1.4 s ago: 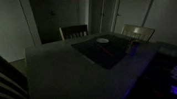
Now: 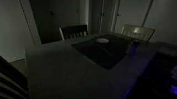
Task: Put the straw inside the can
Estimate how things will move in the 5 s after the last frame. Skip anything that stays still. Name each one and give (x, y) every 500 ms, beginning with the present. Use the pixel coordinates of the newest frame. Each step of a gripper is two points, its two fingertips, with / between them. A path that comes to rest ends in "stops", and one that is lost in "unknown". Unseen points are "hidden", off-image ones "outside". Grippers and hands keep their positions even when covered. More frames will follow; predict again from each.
gripper: outside (112, 9)/(108, 7) (106, 22)/(100, 21) (105, 28)/(99, 28) (104, 29)/(98, 29) (103, 38)/(99, 38) (107, 45)/(104, 47) (108, 49)/(104, 51) (107, 49)/(103, 50) (107, 49)/(102, 50) (111, 49)/(106, 50)

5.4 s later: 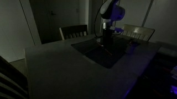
gripper: (110, 49)/(104, 50) (107, 50)/(101, 50) (108, 52)/(102, 51) (108, 51)/(101, 51) (108, 51)/(101, 51) (108, 50)/(101, 50) (107, 40)/(100, 39) (103, 40)/(98, 40) (101, 44)/(96, 45) (101, 43)/(95, 44) (101, 45)/(95, 46)

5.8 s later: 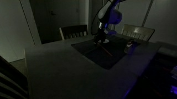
orange straw: (105, 49) (105, 49) (106, 49) (107, 49) (108, 47) (108, 44) (108, 41) (110, 36) (112, 31) (114, 27) (115, 27)
gripper: (100, 45)/(96, 46) (101, 45)/(96, 46) (100, 45)/(97, 46) (100, 45)/(99, 46) (99, 46)/(99, 46) (99, 43)/(98, 43) (99, 38)/(98, 38) (99, 33)/(99, 33) (101, 28)/(101, 28) (104, 22)/(103, 22) (104, 22)/(104, 22)

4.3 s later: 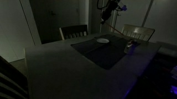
orange straw: (113, 28) (114, 27) (116, 26) (119, 25) (126, 23) (132, 22) (137, 23) (135, 22) (131, 22) (128, 25) (127, 28)
gripper: (102, 24)/(102, 24) (104, 22)/(104, 22) (105, 22)/(104, 22) (107, 20)/(107, 20) (114, 15)/(113, 14) (120, 15)/(120, 15) (126, 15)/(126, 15) (126, 13)/(126, 12) (125, 13)/(125, 12) (122, 16)/(122, 16) (122, 19)/(122, 19)

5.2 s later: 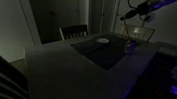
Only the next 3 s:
orange straw: (127, 29) (126, 32) (125, 34) (130, 33) (132, 38) stops
gripper: (121, 20)/(121, 20) (120, 23)/(120, 22) (120, 23)/(119, 22) (122, 22)/(120, 21) (122, 22)/(121, 21) (123, 22)/(121, 21) (124, 22)/(122, 22)

